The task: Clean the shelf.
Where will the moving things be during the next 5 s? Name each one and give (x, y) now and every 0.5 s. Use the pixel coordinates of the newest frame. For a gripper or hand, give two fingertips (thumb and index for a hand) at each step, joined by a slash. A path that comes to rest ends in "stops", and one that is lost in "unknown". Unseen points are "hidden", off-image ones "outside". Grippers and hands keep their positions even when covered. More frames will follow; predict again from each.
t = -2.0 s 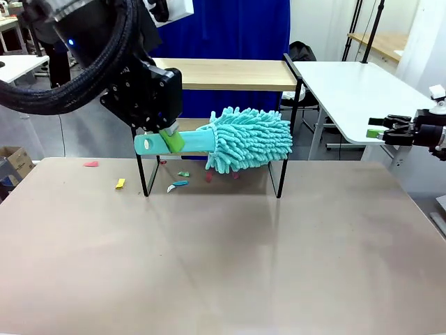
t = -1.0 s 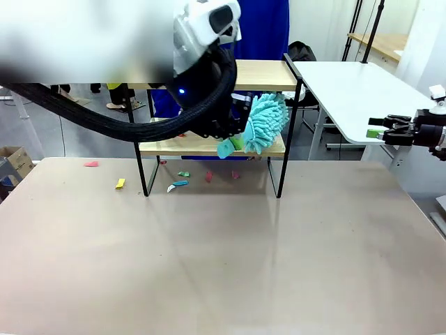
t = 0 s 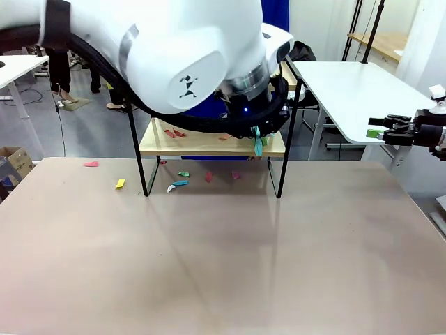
turquoise microfiber duster: (259, 126) (263, 139) (256, 141) (219, 143) (180, 142) (142, 141) (155, 133) (174, 130) (156, 158) (104, 193) (62, 200)
red paper scrap: (169, 133) (169, 133) (169, 133) (169, 133) (152, 158) (134, 182) stops
red paper scrap: (179, 133) hidden (179, 133) (179, 133) (153, 155) (126, 177) stops
orange paper scrap: (226, 137) (226, 137) (226, 137) hidden hidden (152, 172) stops
robot's left gripper: (254, 147)/(249, 148) (262, 166)/(257, 166) (262, 166)/(257, 167) (219, 170)/(214, 170) (144, 171)/(139, 171) (133, 170)/(127, 170) (141, 163)/(136, 162) (142, 160)/(137, 159) (101, 171)/(99, 169) (22, 198)/(22, 196) outside

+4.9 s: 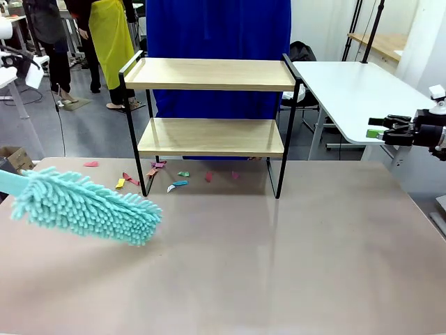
turquoise microfiber duster: (63, 200) (57, 199) (54, 198) (54, 198) (54, 198) (54, 198) (54, 198) (54, 198) (103, 191) (185, 180) (227, 179)
robot's left gripper: outside outside outside outside outside outside outside outside outside (106, 187)/(103, 185) (185, 190)/(179, 189)

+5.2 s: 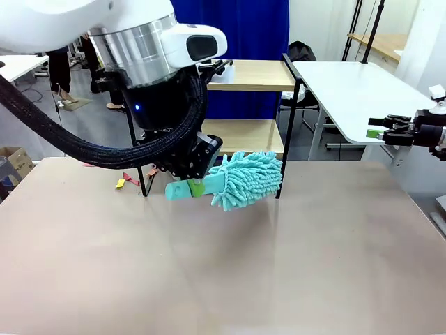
turquoise microfiber duster: (233, 181) (246, 188) (254, 192) (256, 186) (259, 186) (259, 189) (234, 192) (198, 193) (165, 193) (162, 191) (168, 185)
robot's left gripper: (187, 194)/(182, 193) (198, 202)/(192, 201) (238, 219)/(232, 219) (250, 211)/(244, 211) (263, 211)/(258, 211) (261, 220)/(257, 220) (242, 223)/(237, 223) (184, 229)/(180, 229) (151, 229)/(146, 229) (155, 227)/(150, 227) (158, 215)/(153, 215)

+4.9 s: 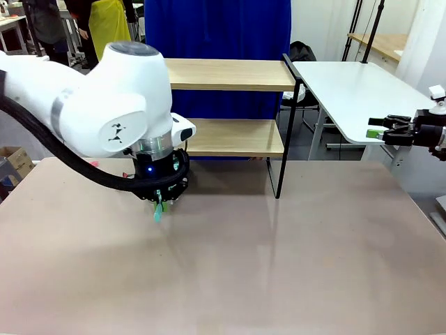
turquoise microfiber duster: (167, 185) (173, 185) (153, 200) (104, 214) (78, 209) (81, 209) (81, 209) (109, 199) (178, 174) (191, 185) (204, 197)
robot's left gripper: (160, 215)/(155, 215) (144, 216)/(139, 215) (100, 228)/(97, 226) (3, 226)/(3, 222) outside outside outside outside (78, 182)/(79, 178) (109, 195)/(111, 191) (111, 197)/(113, 194)
robot's right gripper: (366, 132)/(364, 141) (366, 132)/(364, 141) (366, 132)/(364, 141) (366, 132)/(364, 141) (366, 132)/(364, 141) (366, 132)/(364, 141) (366, 132)/(364, 141) (359, 127)/(361, 135) (351, 110)/(369, 115) (329, 128)/(354, 134) (327, 131)/(351, 138)

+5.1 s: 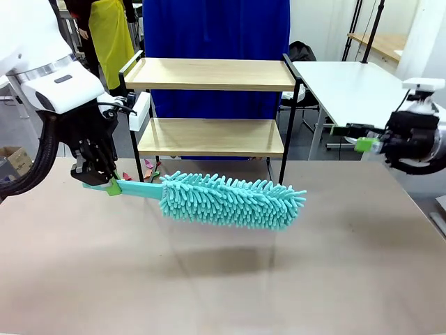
turquoise microfiber duster: (206, 199) (206, 199) (206, 199) (206, 199) (206, 199) (203, 197) (203, 197) (203, 196) (202, 198) (201, 200) (206, 181)
robot's left gripper: (111, 197)/(113, 194) (111, 197)/(113, 194) (111, 197)/(113, 194) (111, 197)/(113, 194) (111, 197)/(113, 194) (109, 197)/(111, 193) (108, 197)/(110, 193) (108, 197)/(110, 193) (97, 200)/(110, 176) (47, 181)/(63, 159) (3, 182)/(21, 159)
robot's right gripper: (325, 137)/(346, 145) (306, 179)/(319, 196) (293, 193)/(305, 210) (279, 200)/(288, 217) (258, 208)/(266, 225) (247, 211)/(249, 215) stops

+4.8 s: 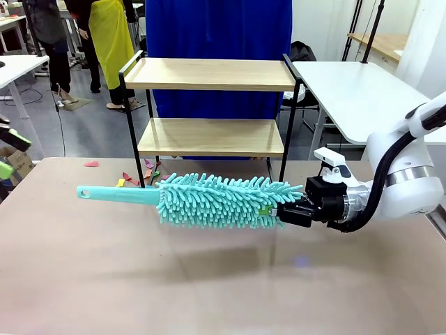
turquoise microfiber duster: (201, 200) (214, 154) (239, 83) (287, 12) (354, 12) (397, 35) (392, 81) (387, 126) stops
hand on the right: outside outside outside outside outside outside outside outside outside (321, 137)/(313, 150) (332, 122)/(323, 135)
robot's right gripper: (248, 209)/(249, 212) (251, 194)/(253, 197) (283, 94)/(283, 97) (320, 37)/(318, 37) (399, 35)/(394, 34) (422, 74)/(417, 73) (401, 136)/(396, 136) (397, 142)/(393, 142) stops

